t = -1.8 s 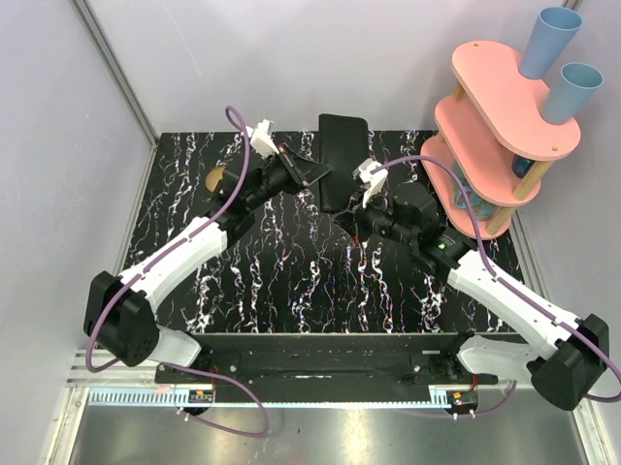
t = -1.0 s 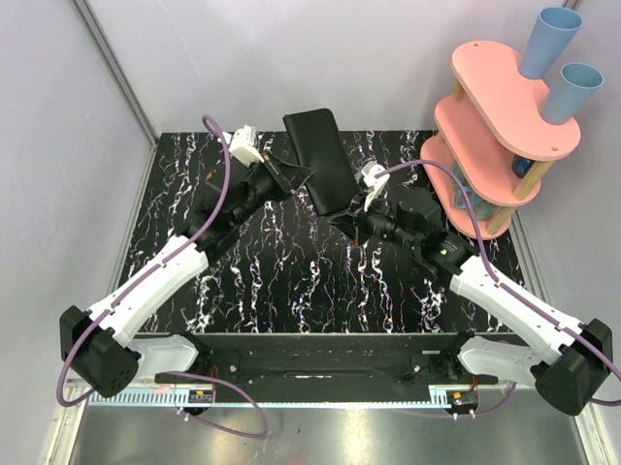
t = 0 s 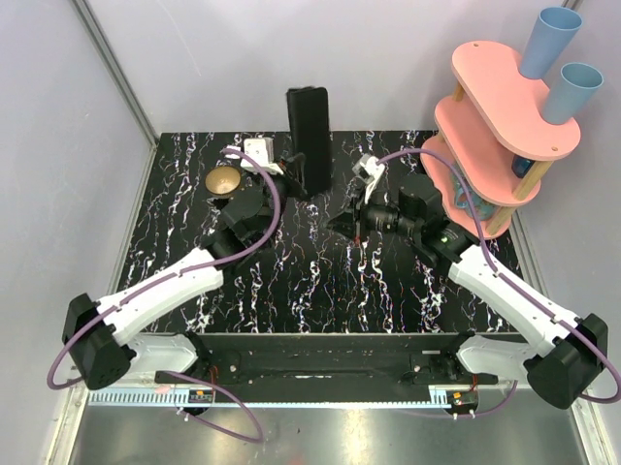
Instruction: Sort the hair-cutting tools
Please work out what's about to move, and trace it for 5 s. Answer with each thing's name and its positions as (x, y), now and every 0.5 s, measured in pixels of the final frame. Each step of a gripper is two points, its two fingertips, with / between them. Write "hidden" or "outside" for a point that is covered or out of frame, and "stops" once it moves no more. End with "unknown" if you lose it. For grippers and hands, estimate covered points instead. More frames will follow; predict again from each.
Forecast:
black zippered tool case: (310, 141) (270, 115) (294, 123) (313, 132) (307, 141) (301, 151) (301, 157) (301, 162) (296, 152) (291, 139) (287, 141)
left gripper: (304, 155)/(307, 165) (272, 136)/(283, 144) (284, 136)/(286, 142) (293, 136)/(288, 139) (290, 137)/(284, 136) (288, 138)/(280, 134) (298, 144)/(292, 142) (309, 149)/(303, 150) (304, 136)/(299, 140) (297, 120)/(292, 127) (292, 122)/(286, 129)
right gripper: (327, 225)/(330, 222) (321, 234)/(325, 231) (322, 188)/(332, 184) (322, 152)/(337, 148) (318, 163)/(331, 158) (314, 175)/(325, 168) (318, 179)/(331, 165) (323, 183)/(337, 163) (313, 195)/(327, 175) (301, 207)/(315, 190) (302, 203)/(315, 190)

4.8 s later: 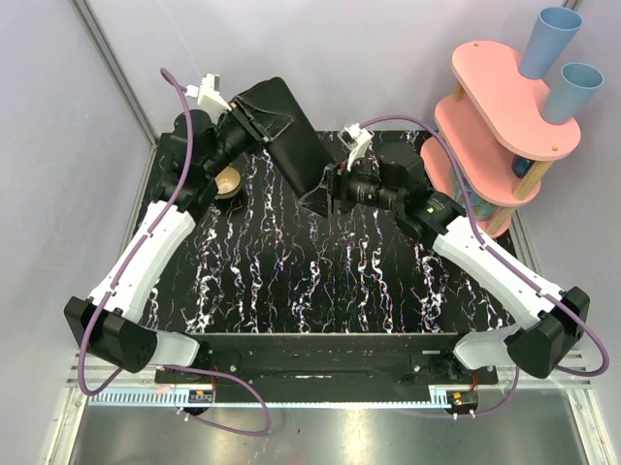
black zippered tool case: (288, 139) (285, 145) (283, 151) (284, 154) (285, 157) (283, 161) (285, 159) (279, 141) (290, 138) (297, 149) (298, 149)
left gripper: (294, 119)/(288, 126) (290, 125)/(284, 133) (286, 132)/(279, 140) (286, 139)/(278, 147) (285, 144)/(277, 151) (283, 147)/(275, 154) (284, 145)/(277, 153) (279, 126)/(272, 134) (293, 122)/(286, 127) (301, 135)/(293, 135) (304, 140)/(296, 139)
right gripper: (299, 201)/(314, 186) (306, 204)/(315, 195) (313, 207)/(317, 204) (318, 208)/(322, 205) (321, 211)/(324, 208) (320, 213)/(323, 210) (324, 209)/(327, 207) (337, 196)/(349, 184) (335, 172)/(351, 156) (326, 180)/(340, 161) (325, 183)/(339, 164)

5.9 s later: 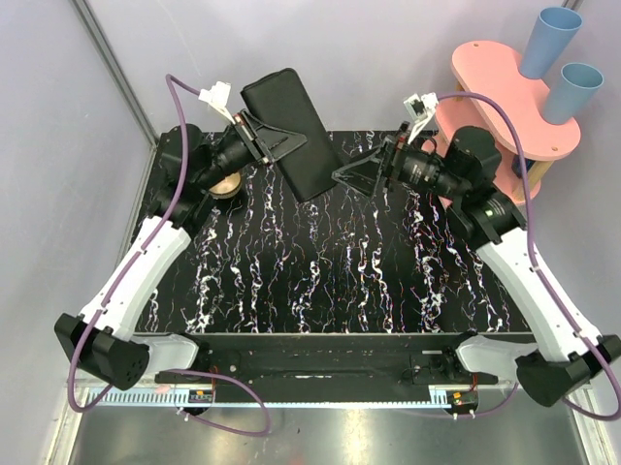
black zippered tool case: (293, 135) (280, 135) (270, 137) (266, 133) (269, 139) (276, 150) (256, 141) (239, 130) (249, 140) (259, 148) (267, 154)
left gripper: (307, 139)/(299, 142) (292, 135)/(285, 142) (283, 134)/(276, 142) (280, 130)/(272, 138) (283, 137)/(275, 144) (289, 149)/(281, 157) (270, 140)/(262, 148) (255, 129)/(247, 139) (265, 139)/(256, 148) (273, 147)/(264, 155) (281, 154)/(272, 161)
right gripper: (332, 175)/(347, 160) (315, 188)/(330, 172) (296, 194)/(309, 179) (295, 187)/(304, 178) (303, 192)/(309, 187) (316, 203)/(319, 200) (324, 214)/(327, 211) (306, 215)/(317, 203) (291, 203)/(306, 187) (291, 203)/(304, 190) (299, 210)/(306, 203)

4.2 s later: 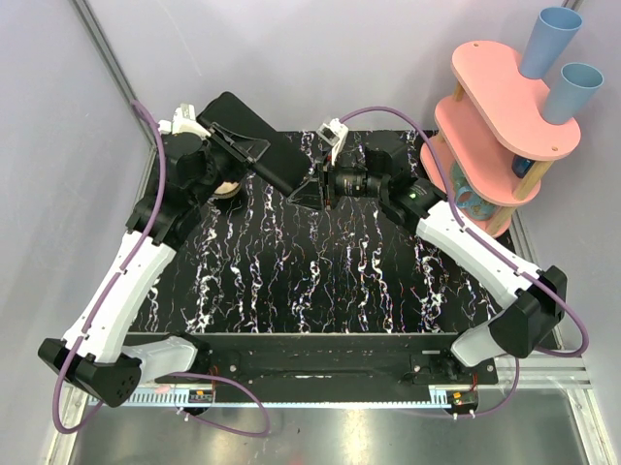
black zippered tool case: (254, 144) (262, 151) (271, 157) (273, 159) (275, 158) (277, 158) (275, 155) (260, 138) (260, 142) (268, 152) (261, 148)
left gripper: (269, 143)/(260, 151) (276, 150)/(268, 158) (284, 157)/(275, 165) (286, 160)/(277, 167) (288, 159)/(280, 167) (290, 158)/(282, 167) (287, 154)/(278, 163) (270, 136)/(262, 145) (270, 139)/(262, 148) (277, 148)/(270, 157) (272, 145)/(264, 154)
right gripper: (287, 200)/(303, 183) (295, 206)/(305, 196) (303, 213)/(307, 209) (307, 212)/(310, 209) (309, 213)/(312, 210) (310, 213)/(313, 210) (318, 221)/(322, 218) (328, 226)/(333, 221) (318, 214)/(325, 204) (298, 195)/(309, 182) (295, 190)/(303, 181)

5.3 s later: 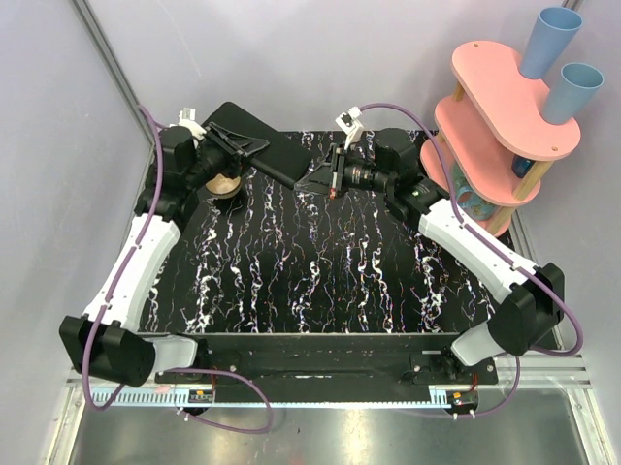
black zippered tool case: (257, 145) (273, 166) (253, 150) (314, 195) (338, 240) (330, 247) stops
left gripper: (269, 143)/(261, 152) (281, 165)/(273, 173) (262, 148)/(254, 158) (319, 195)/(310, 200) (343, 241)/(331, 242) (330, 244)/(317, 245) (301, 240)/(295, 231) stops
right gripper: (294, 187)/(300, 182) (313, 207)/(317, 204) (332, 216)/(335, 213) (360, 204)/(360, 194) (377, 234)/(376, 223) (370, 249)/(372, 237) (353, 250)/(358, 236) (328, 244)/(336, 228) (328, 243)/(335, 224) (316, 242)/(324, 224) (305, 242)/(313, 224)

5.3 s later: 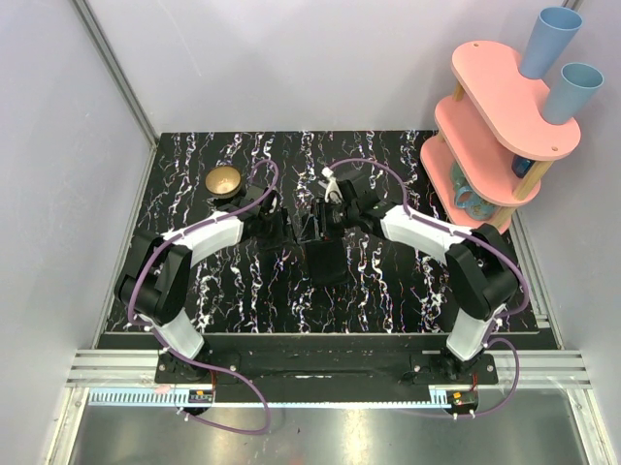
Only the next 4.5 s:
left gripper: (297, 242)/(292, 231) (299, 241)/(294, 229) (300, 242)/(294, 229) (290, 245)/(285, 229) (286, 244)/(282, 228) (295, 242)/(289, 226) (311, 242)/(304, 225) (320, 242)/(310, 227) (327, 238)/(313, 232) (324, 236)/(311, 237)
right gripper: (298, 241)/(306, 224) (315, 234)/(322, 213) (314, 246)/(320, 224) (294, 246)/(300, 225) (287, 249)/(291, 227) (300, 249)/(303, 227) (327, 250)/(330, 229) (335, 252)/(340, 235) (335, 252)/(342, 246) (331, 251)/(340, 243)

